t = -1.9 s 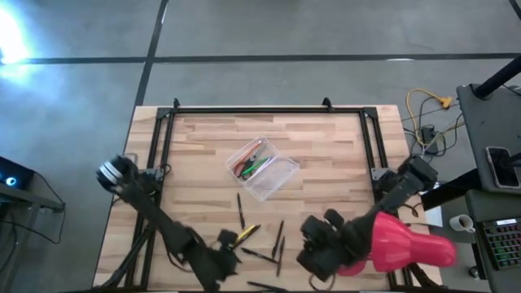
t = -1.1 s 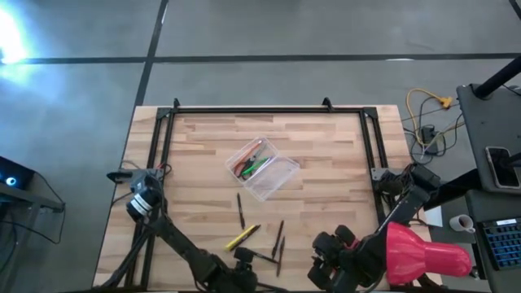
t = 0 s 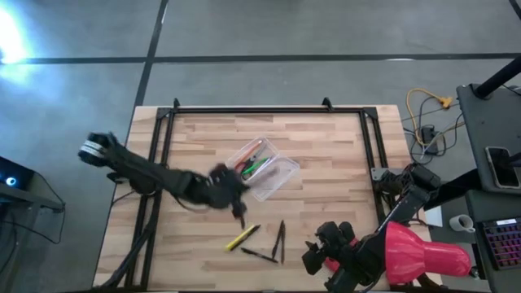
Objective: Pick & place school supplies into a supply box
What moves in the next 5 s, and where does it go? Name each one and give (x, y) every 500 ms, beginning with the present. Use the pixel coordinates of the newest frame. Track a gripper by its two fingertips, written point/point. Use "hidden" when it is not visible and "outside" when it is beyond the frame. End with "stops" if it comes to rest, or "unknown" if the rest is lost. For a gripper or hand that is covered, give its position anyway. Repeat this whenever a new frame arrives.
black pen: (260, 181) (252, 165) stops
black pen: (282, 243) (282, 243) (282, 243) (282, 243) hidden hidden hidden hidden hidden (254, 150) (255, 154)
pink desk lamp: (403, 253) (389, 247) stops
robot's left gripper: (249, 187)/(250, 188) (237, 160)/(238, 161) (241, 163)/(242, 164) (230, 159)/(231, 161) (228, 161)/(229, 163) (228, 164)/(229, 165) (227, 166)/(228, 167) (227, 169)/(228, 170) (226, 174)/(226, 176) (221, 176)/(222, 177) (217, 175)/(217, 176)
robot's right gripper: (307, 242)/(315, 236) (301, 233)/(310, 228) (294, 240)/(303, 236) (288, 241)/(297, 239) (279, 252)/(288, 249) (281, 246)/(288, 244) (283, 245)/(289, 243) (295, 222)/(295, 222) (287, 168)/(287, 168) (255, 150)/(256, 151) (247, 165)/(252, 167)

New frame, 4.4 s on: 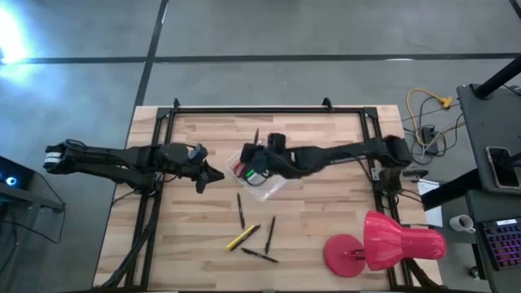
black pen: (254, 149) (255, 153) (255, 157) stops
black pen: (241, 211) (241, 211) (241, 211) (241, 211) (241, 211) (241, 211) (242, 212) (242, 208) (243, 181) (254, 164) (260, 160)
robot's left gripper: (223, 175)/(224, 176) (217, 173)/(217, 175) (218, 189)/(219, 190) (229, 224)/(228, 226) (245, 208)/(241, 213) (243, 211)/(237, 215) (246, 212)/(240, 216) (234, 212)/(233, 213) (242, 193)/(242, 193) (254, 159)/(256, 160) (249, 166)/(251, 170)
robot's right gripper: (253, 147)/(253, 147) (250, 168)/(254, 171) (239, 163)/(242, 157) (271, 187)/(272, 182) (284, 201)/(285, 198) (287, 199)/(288, 196) (286, 197)/(288, 194) (286, 197)/(288, 195) (286, 194)/(287, 192) (285, 194)/(287, 191) (286, 213)/(287, 211)

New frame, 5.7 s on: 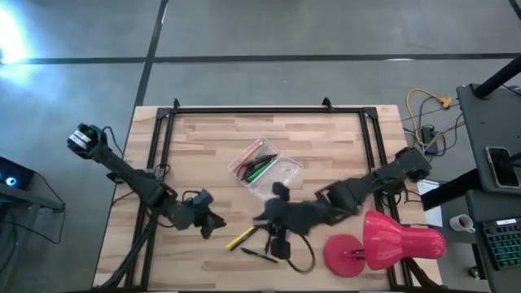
black pen: (270, 234) (270, 234) (270, 234) hidden hidden (266, 220) (262, 202) (256, 173) (253, 155) stops
robot's left gripper: (224, 221)/(226, 224) (225, 223)/(226, 226) (223, 222)/(225, 225) (223, 221)/(225, 224) (223, 221)/(225, 224) (223, 220)/(225, 223) (223, 221)/(225, 224) (224, 220)/(226, 223) (225, 221)/(227, 224) (233, 232)/(236, 236) (238, 234)/(242, 238)
robot's right gripper: (252, 222)/(252, 218) (267, 233)/(267, 230) (277, 237)/(272, 230) (276, 244)/(267, 236) (277, 239)/(274, 236) (279, 244)/(279, 244) (254, 176)/(254, 175) (254, 156)/(253, 153) (263, 136)/(263, 130) (265, 150)/(269, 144) (265, 152)/(269, 146)

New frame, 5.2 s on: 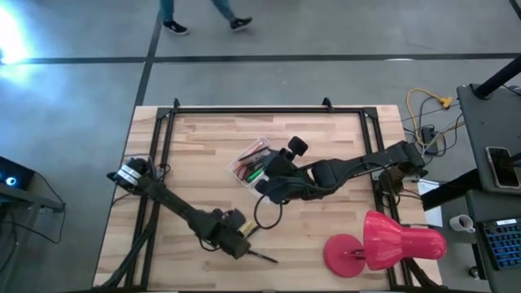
yellow highlighter: (239, 234) (237, 233) (236, 202) (244, 166) (248, 160) (255, 173) (264, 169) stops
black pen: (260, 256) (260, 256) (260, 256) (260, 256) (260, 256) (260, 256) (260, 256) (260, 256) (260, 256) (258, 256) (261, 229)
robot's left gripper: (238, 231)/(241, 235) (234, 233)/(235, 234) (236, 208)/(236, 208) (245, 159)/(245, 159) (250, 158)/(251, 159) (250, 166)/(253, 170) (235, 203)/(236, 208) (222, 220)/(224, 224) stops
robot's right gripper: (263, 155)/(267, 150) (261, 161)/(264, 157) (260, 161)/(263, 156) (260, 160)/(262, 157) (257, 160)/(260, 156) (253, 167)/(256, 164) (253, 222)/(254, 218) (256, 247)/(257, 243) (262, 255)/(262, 250) (261, 257)/(262, 253) (273, 242)/(273, 242)

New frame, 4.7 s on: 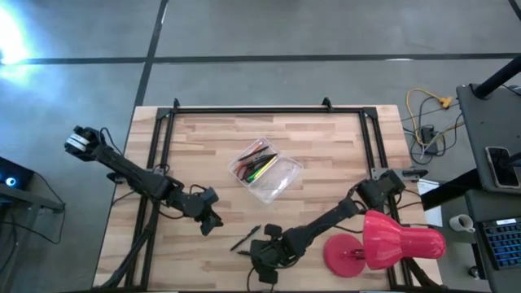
black pen: (256, 256) (265, 212) hidden hidden hidden hidden (255, 163) stops
black pen: (245, 238) (245, 238) (245, 238) (245, 238) hidden hidden hidden hidden (240, 199) (248, 165) (254, 164)
robot's left gripper: (222, 221)/(223, 225) (223, 218)/(225, 222) (227, 215)/(229, 218) (229, 212)/(231, 215) (231, 213)/(233, 217) (239, 222)/(242, 227) (246, 235)/(250, 240) (240, 237)/(240, 238) (241, 208)/(242, 208) (249, 155)/(249, 156) (252, 159)/(255, 162)
robot's right gripper: (265, 255)/(265, 255) (271, 216)/(271, 216) (264, 158)/(264, 157) (263, 155)/(262, 153) (265, 161)/(263, 151) (283, 182)/(284, 171) (295, 206)/(297, 194) (296, 212)/(299, 200) (290, 200)/(296, 189) (293, 203)/(300, 193) (301, 211)/(309, 203)

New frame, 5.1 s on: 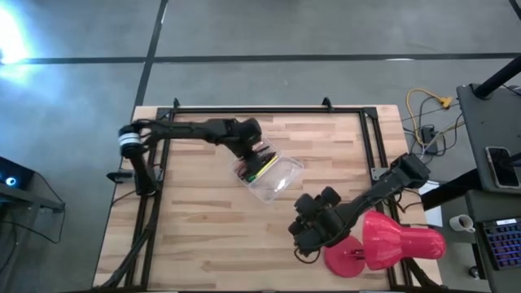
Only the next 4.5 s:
black pen: (260, 160) (260, 160) (260, 160) (260, 160) (260, 160) (259, 161) (256, 162) (252, 160) (249, 158) hidden
yellow highlighter: (264, 169) (264, 169) (264, 169) (264, 169) (264, 169) (263, 170) (260, 170) (256, 168) (253, 167) hidden
clear plastic supply box: (267, 170) (267, 170) (265, 168) (264, 168) (265, 170) (265, 170) (257, 166) (251, 163) stops
robot's left gripper: (252, 157)/(255, 160) (250, 157)/(253, 161) (247, 161)/(250, 165) (248, 162)/(251, 166) (246, 164)/(249, 167) (244, 165)/(247, 168) (243, 166)/(246, 169) (242, 158)/(245, 162) (222, 149)/(226, 152) (222, 153)/(226, 153)
robot's right gripper: (301, 210)/(309, 202) (287, 201)/(294, 196) (276, 186)/(283, 181) (264, 163)/(270, 157) (282, 206)/(287, 199) (278, 187)/(284, 182) (269, 167)/(274, 162) (269, 157)/(274, 153) (263, 155)/(269, 150) (253, 153)/(259, 149)

